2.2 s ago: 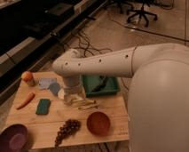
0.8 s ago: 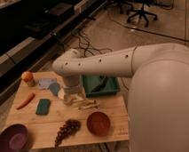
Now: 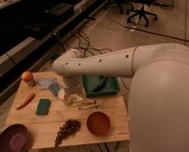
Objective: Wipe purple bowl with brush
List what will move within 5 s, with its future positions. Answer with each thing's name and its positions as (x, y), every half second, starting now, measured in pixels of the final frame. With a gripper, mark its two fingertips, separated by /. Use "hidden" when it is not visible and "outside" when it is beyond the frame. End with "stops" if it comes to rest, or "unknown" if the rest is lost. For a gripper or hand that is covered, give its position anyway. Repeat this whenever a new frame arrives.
robot's right gripper: (66, 100)/(84, 98) (81, 94)/(99, 94) (95, 89)/(112, 90) (95, 89)/(112, 90) (100, 82)/(115, 84) (97, 80)/(111, 82) (93, 84)/(107, 85) (93, 87)/(107, 88) (96, 89)/(104, 89) (99, 88)/(100, 88) (97, 88)/(103, 88)

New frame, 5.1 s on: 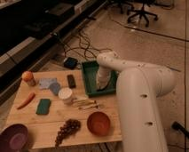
black-handled brush: (104, 82) (104, 82) (104, 82) (104, 82) (104, 82) (104, 82) (104, 82) (104, 81) (103, 81) (102, 72) (94, 65)
green plastic tray: (102, 78) (102, 78) (102, 78) (102, 78) (102, 78) (102, 78) (102, 78) (97, 80) stops
robot's right gripper: (96, 88)/(103, 88) (92, 87)/(108, 88) (93, 79)/(110, 82) (95, 79)/(112, 82) (97, 85)/(113, 88) (97, 87)/(113, 90) (102, 88)/(108, 89) (104, 88)/(105, 88) (104, 87)/(105, 87) (102, 79)/(103, 79) (98, 69)/(99, 69)

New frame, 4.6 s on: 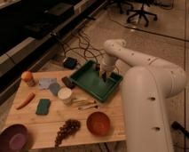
black-handled brush: (101, 70) (92, 64) (77, 67) (59, 79) (53, 84) (46, 87) (31, 96) (34, 105) (33, 109) (27, 115) (26, 119)
robot's right gripper: (102, 76)/(103, 77) (95, 68)/(96, 69) (79, 73)/(81, 73) (64, 83)/(65, 83) (58, 88)/(60, 87) (56, 89)/(57, 88) (41, 98)/(42, 97) (43, 108)/(44, 107) (43, 111)/(44, 110) (36, 115)/(37, 114) (35, 120)/(36, 119)

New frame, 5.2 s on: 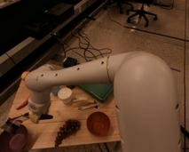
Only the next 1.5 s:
black-handled brush: (26, 121) (24, 123) (22, 125) (22, 125)
robot's right gripper: (35, 120)/(36, 119) (34, 123)/(35, 122) (31, 126)/(31, 125) (31, 126)/(32, 125)

